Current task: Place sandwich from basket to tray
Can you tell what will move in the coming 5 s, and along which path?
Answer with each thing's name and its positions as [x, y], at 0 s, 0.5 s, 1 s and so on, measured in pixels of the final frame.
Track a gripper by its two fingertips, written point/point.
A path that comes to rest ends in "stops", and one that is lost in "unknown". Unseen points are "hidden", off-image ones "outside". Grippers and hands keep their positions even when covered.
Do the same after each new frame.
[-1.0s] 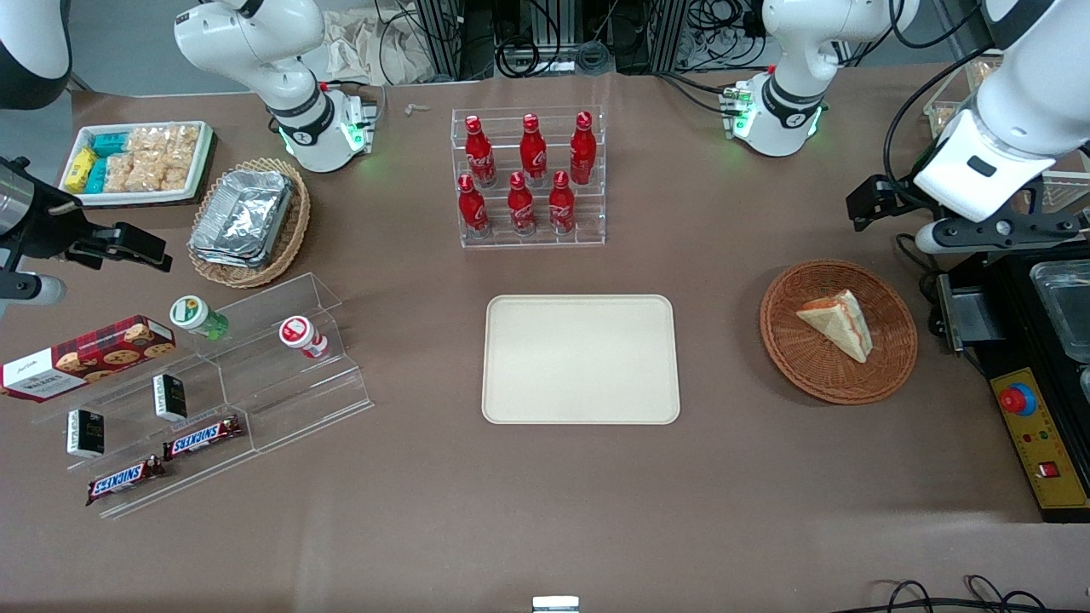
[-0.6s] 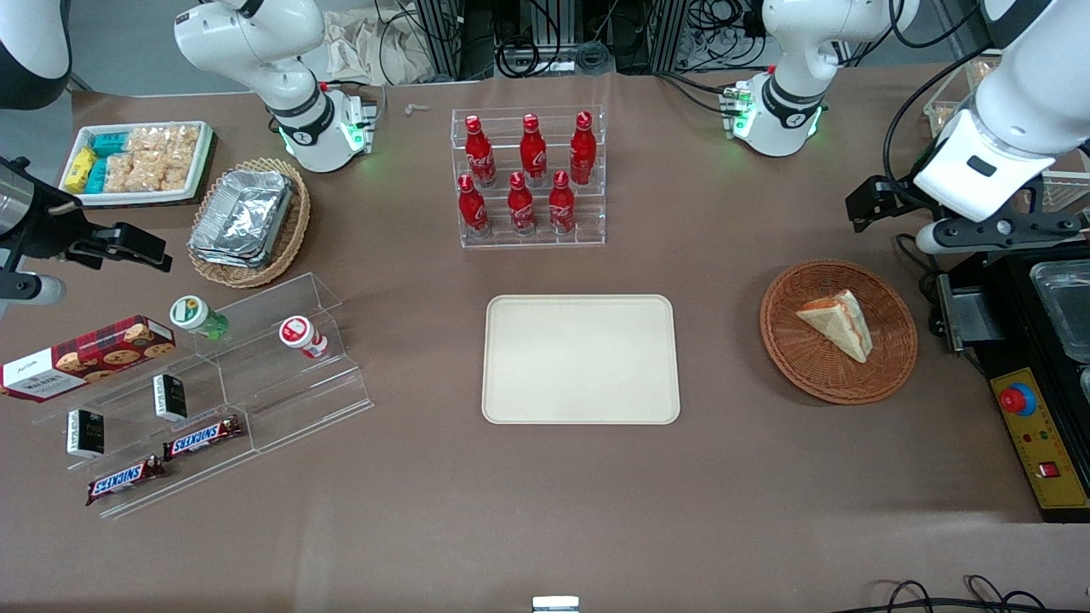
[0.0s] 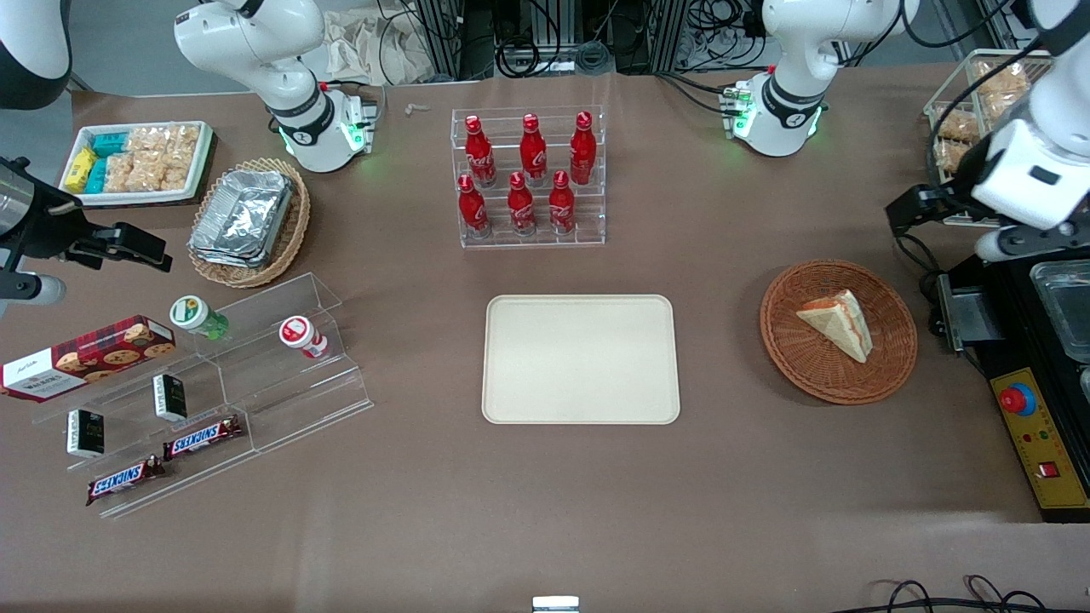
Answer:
triangular sandwich: [840, 322] [840, 322] [840, 322] [840, 322] [840, 322] [840, 322] [840, 322] [841, 323] [838, 312] [832, 291] [750, 300]
gripper: [897, 231]/[966, 216] [911, 242]/[963, 213] [883, 272]/[922, 239] [872, 298]/[906, 263] [857, 312]/[889, 277] [836, 322]/[866, 288] [827, 328]/[855, 295] [828, 325]/[844, 306] [845, 311]/[856, 298] [836, 278]/[846, 272] [729, 274]/[741, 271]

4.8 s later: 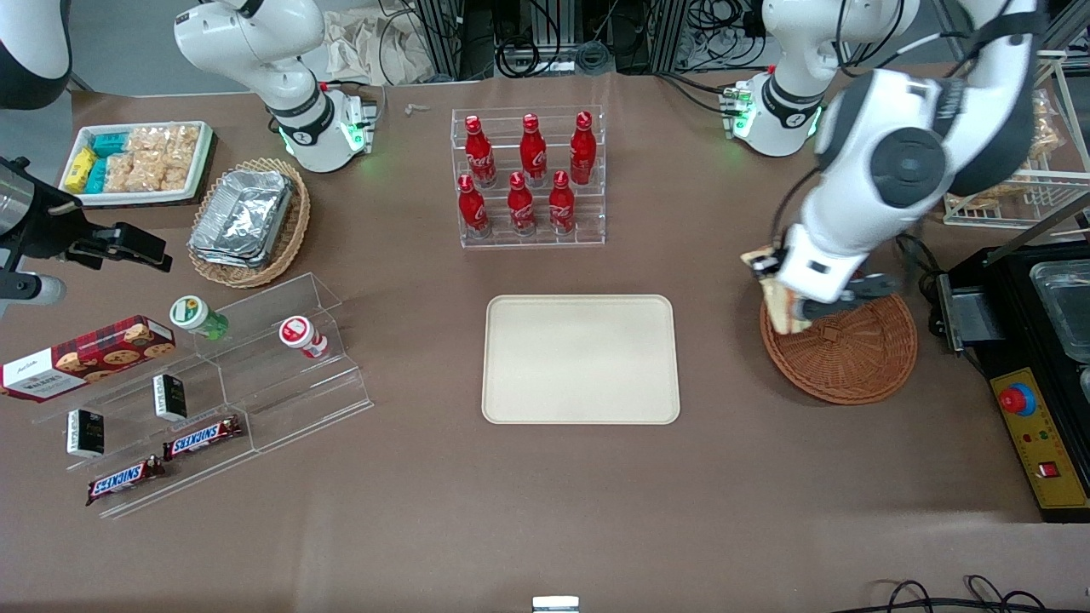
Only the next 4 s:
triangular sandwich: [777, 288] [703, 322] [659, 344] [654, 348] stops
gripper: [771, 274]/[783, 270] [683, 287]/[694, 286] [653, 319]/[663, 319] [645, 331]/[655, 331] [640, 339]/[668, 341] [639, 342]/[687, 344] [683, 320]/[741, 323] [774, 286]/[840, 286] [881, 260]/[949, 254]

